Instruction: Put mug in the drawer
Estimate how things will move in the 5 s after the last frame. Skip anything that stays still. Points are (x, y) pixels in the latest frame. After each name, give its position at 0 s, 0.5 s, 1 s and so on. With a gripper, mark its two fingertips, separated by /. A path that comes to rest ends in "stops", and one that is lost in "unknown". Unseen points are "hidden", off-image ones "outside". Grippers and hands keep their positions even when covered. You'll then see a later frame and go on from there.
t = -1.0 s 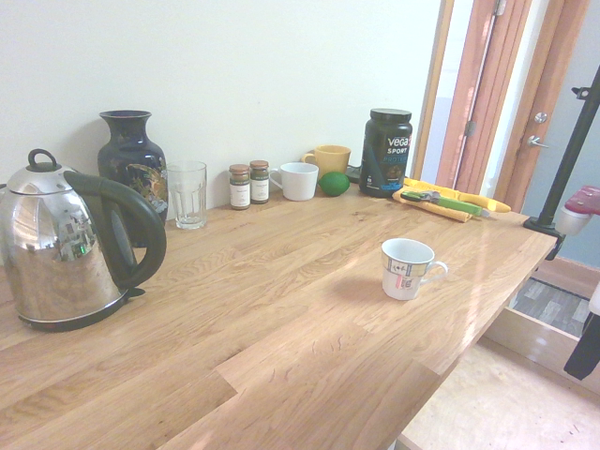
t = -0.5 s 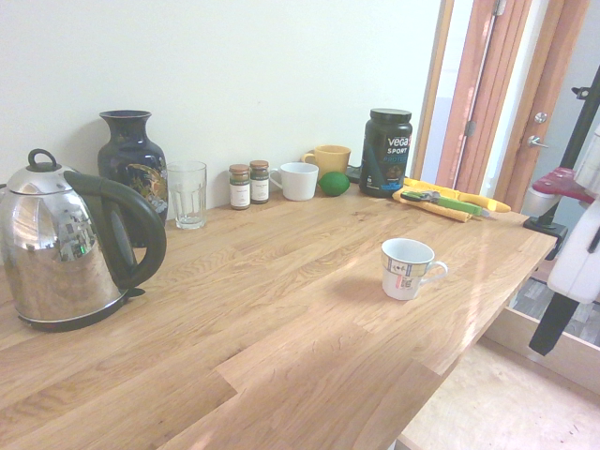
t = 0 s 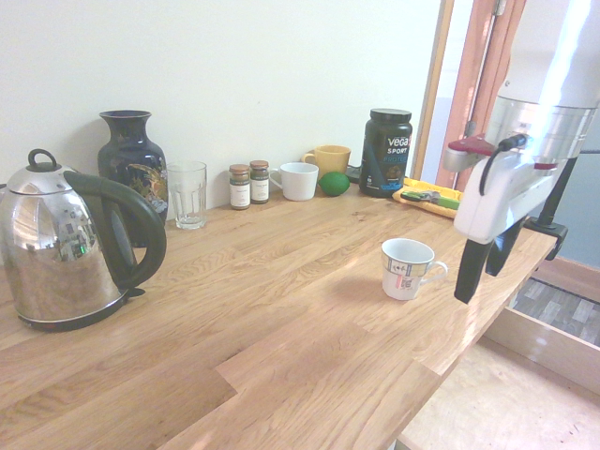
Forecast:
white patterned mug: (408, 269) (408, 269) (408, 269) (408, 268) (409, 266) (409, 266) (414, 263) (425, 256) (437, 249) (481, 244) (558, 284)
robot gripper: (462, 301)/(492, 275) (398, 256)/(432, 237) (373, 276)/(408, 257) (372, 292)/(407, 272) (374, 293)/(407, 275) (381, 288)/(403, 276) (391, 281)/(404, 272) (405, 271)/(417, 262) (418, 260)/(429, 253) (465, 257)/(474, 249) (554, 300)/(561, 292)

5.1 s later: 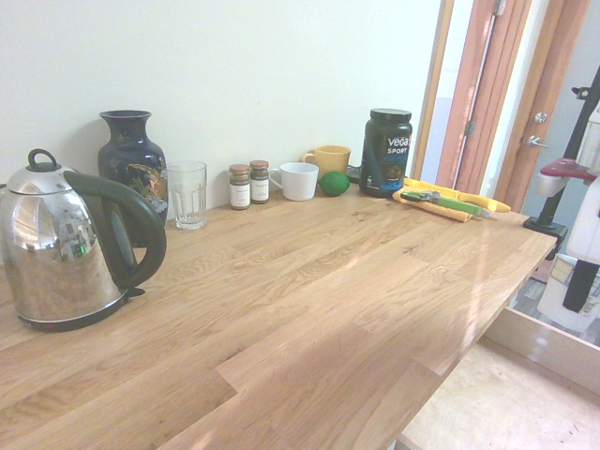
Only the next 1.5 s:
white patterned mug: (573, 294) (595, 379) (585, 405) (576, 432)

